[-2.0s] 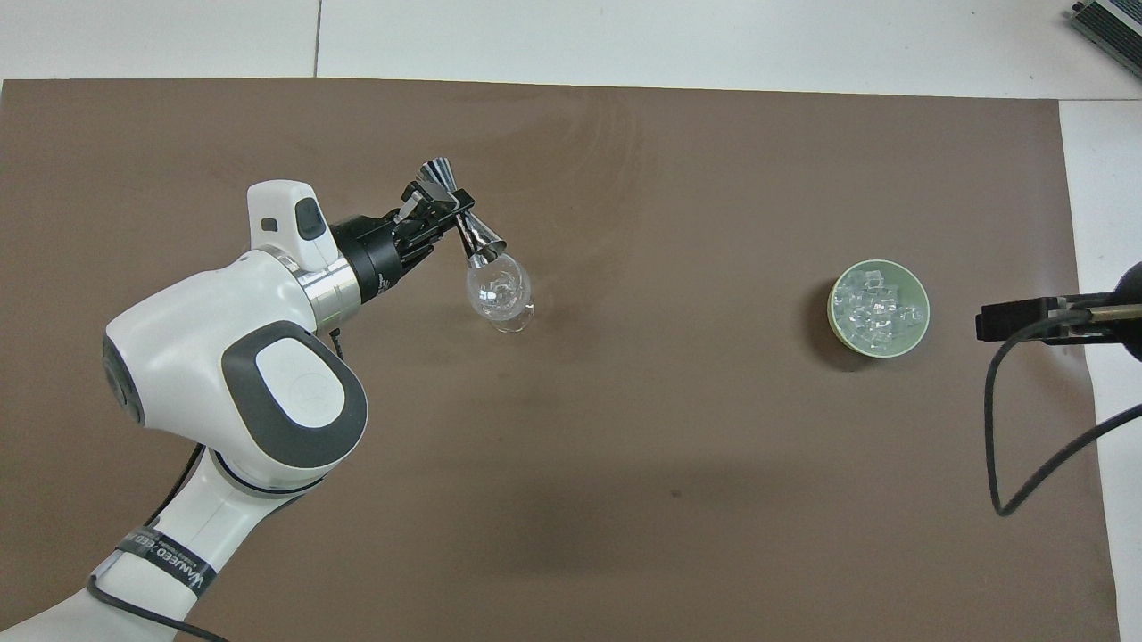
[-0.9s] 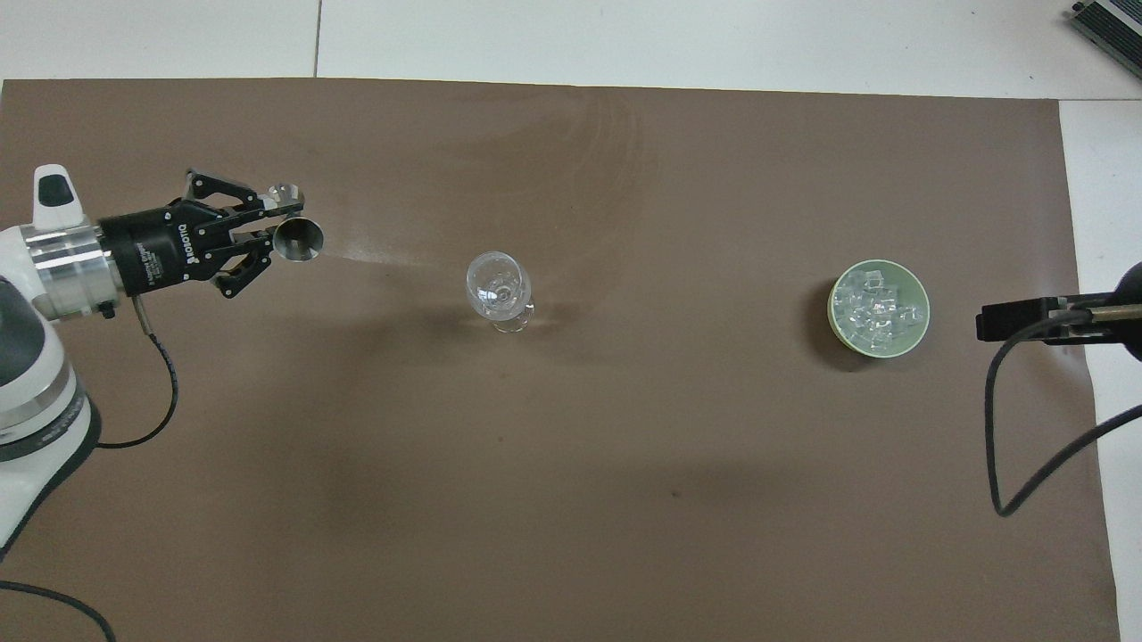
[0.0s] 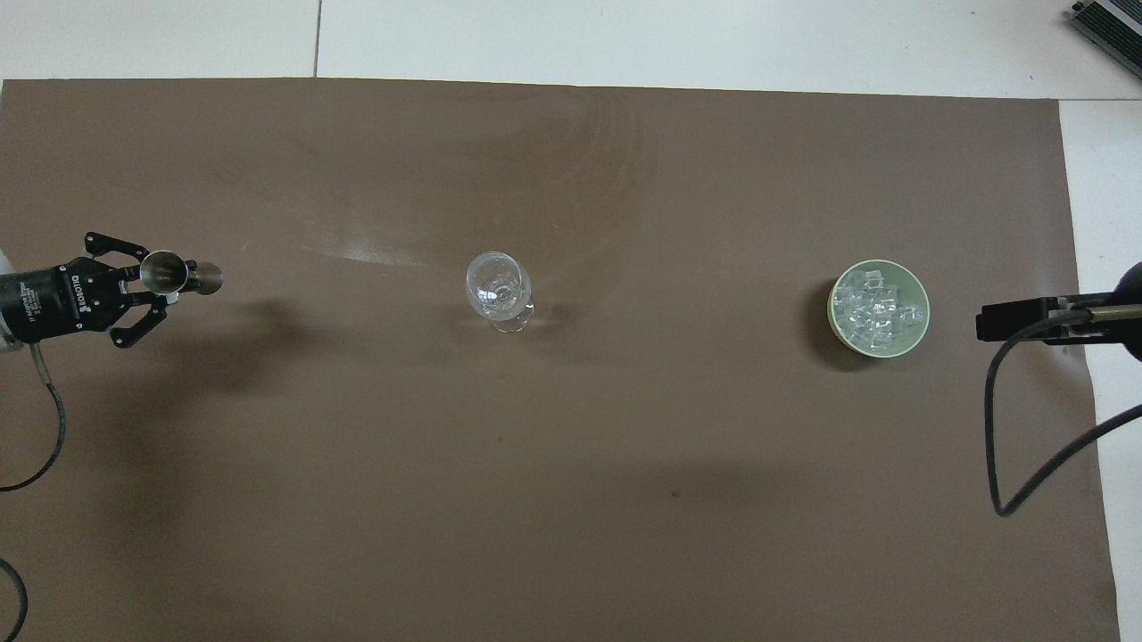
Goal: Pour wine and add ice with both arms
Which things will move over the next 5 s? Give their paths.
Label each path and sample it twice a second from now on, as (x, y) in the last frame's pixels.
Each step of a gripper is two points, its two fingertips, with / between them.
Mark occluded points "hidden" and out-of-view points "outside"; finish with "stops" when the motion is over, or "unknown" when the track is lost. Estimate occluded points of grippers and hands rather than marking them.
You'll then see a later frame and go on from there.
steel jigger: (180, 275) (203, 282) (214, 285) (223, 289) stops
robot's left gripper: (186, 263)/(191, 279) (212, 273)/(215, 289) (223, 277)/(224, 292) (231, 281)/(232, 295) (234, 282)/(235, 297) (235, 283)/(236, 298) (235, 284)/(236, 298) (236, 283)/(237, 302) (225, 265)/(228, 322) (211, 259)/(213, 321) (171, 261)/(170, 326)
robot's right gripper: (1093, 325)/(986, 326) (1093, 325)/(986, 326) (1093, 325)/(986, 326) (1093, 325)/(986, 326) (1098, 327)/(992, 328) (1115, 320)/(1011, 320) (1041, 300)/(952, 300) (975, 298)/(899, 299) (958, 298)/(886, 299) (930, 314)/(863, 315) (920, 319)/(857, 319)

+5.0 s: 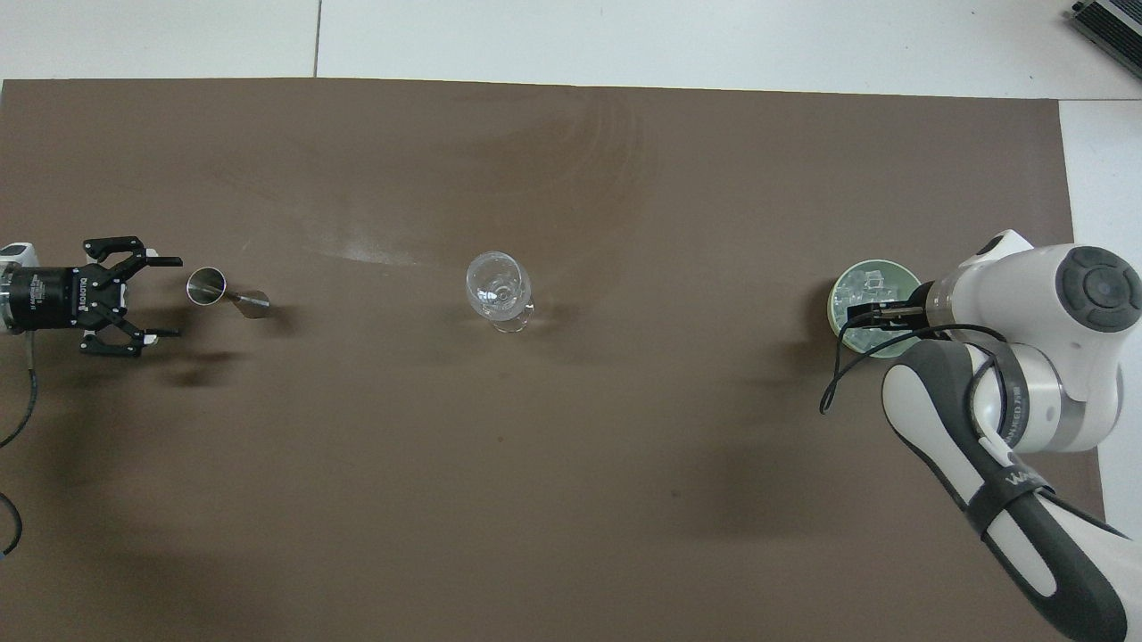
clear ice cube: (869, 325) (869, 325) (869, 325) (869, 325) (873, 323) (886, 316) (894, 312) hidden hidden hidden (510, 274)
robot's left gripper: (171, 261)/(170, 326) (102, 220)/(96, 293) (82, 181)/(60, 264) (94, 170)/(42, 250) (123, 230)/(30, 272) (68, 265)/outside (42, 303)/outside (47, 316)/outside (83, 319)/outside (99, 320)/outside (96, 313)/outside
robot's right gripper: (920, 319)/(857, 319) (906, 318)/(859, 319) (903, 327)/(856, 327) (897, 330)/(866, 330) (895, 326)/(876, 326) (907, 329)/(888, 329) (908, 293)/(887, 293) (814, 272)/(791, 270) (680, 280)/(657, 274) (580, 287)/(560, 273) (530, 268)/(515, 250)

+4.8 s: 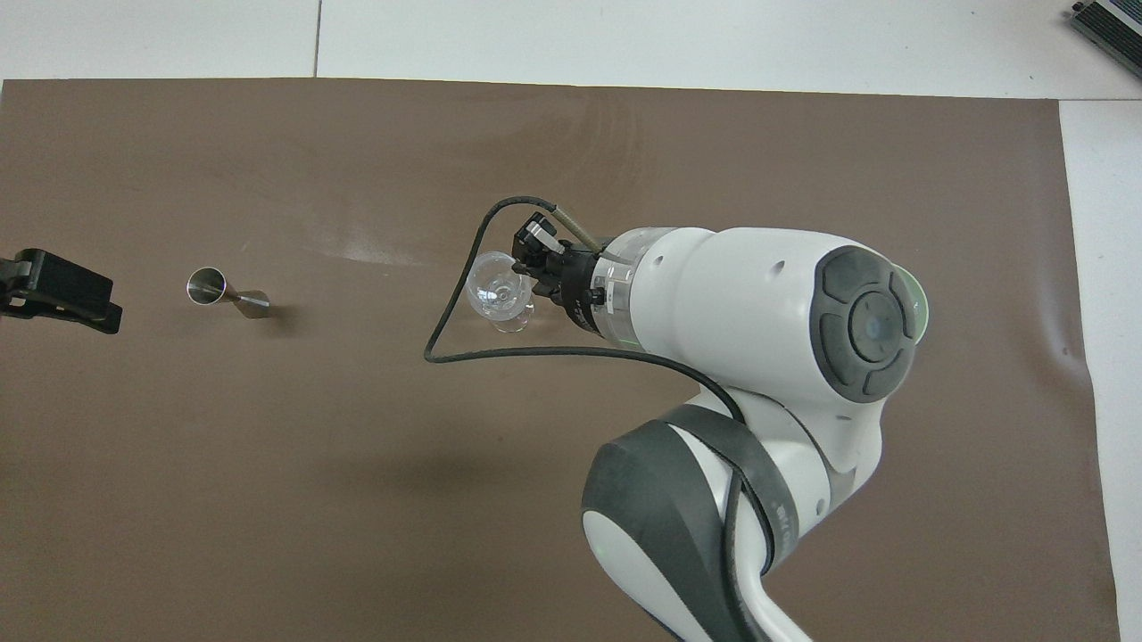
clear ice cube: (519, 269) (498, 280) hidden hidden (500, 292) stops
robot's left gripper: (98, 319)/outside (120, 303)/(11, 305) (140, 300)/(38, 303) (137, 297)/(35, 300) (137, 296)/(34, 299) (137, 296)/(34, 299) (140, 296)/(37, 299) (128, 299)/(22, 302) (112, 299)/(6, 305) (114, 307)/(8, 312) (128, 333)/(24, 338)
robot's right gripper: (540, 282)/(523, 264) (513, 276)/(499, 258) (468, 304)/(454, 288) (485, 298)/(471, 281) (500, 310)/(465, 267) (566, 264)/(508, 209) (715, 253)/(642, 214) (875, 281)/(788, 259) (968, 280)/(868, 267) (1010, 274)/(907, 266) (1098, 275)/(994, 272)

